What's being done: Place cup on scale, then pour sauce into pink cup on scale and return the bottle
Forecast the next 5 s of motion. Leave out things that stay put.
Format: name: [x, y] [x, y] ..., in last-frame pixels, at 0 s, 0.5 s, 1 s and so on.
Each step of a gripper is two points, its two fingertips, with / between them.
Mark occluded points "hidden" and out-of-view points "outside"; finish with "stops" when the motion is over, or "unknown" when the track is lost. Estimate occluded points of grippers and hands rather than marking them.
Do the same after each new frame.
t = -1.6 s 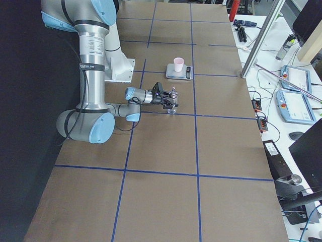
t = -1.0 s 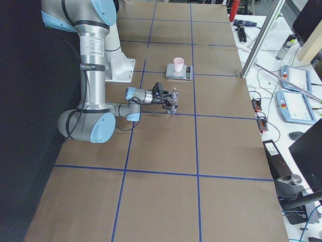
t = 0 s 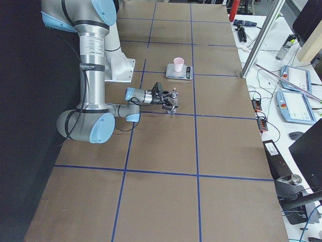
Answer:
black two-finger gripper: [178, 107]/[176, 94] [177, 107]/[175, 94] [175, 106]/[173, 94] [173, 105]/[171, 93] [169, 107]/[167, 95] [165, 109]/[163, 97] [161, 111]/[159, 100] [166, 118]/[163, 106] [175, 127]/[172, 114] [185, 136]/[180, 122] [198, 144]/[194, 131]

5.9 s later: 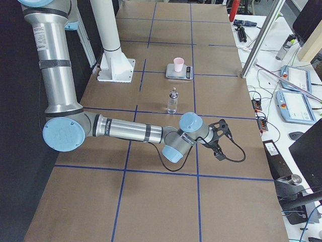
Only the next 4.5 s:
black two-finger gripper: [223, 159]/[221, 147] [216, 161]/[215, 148] [210, 163]/[208, 150] [200, 168]/[199, 154] [181, 181]/[181, 167] [178, 184]/[178, 169] [176, 184]/[176, 170] [176, 183]/[176, 169] [176, 182]/[176, 167] [177, 180]/[177, 166]

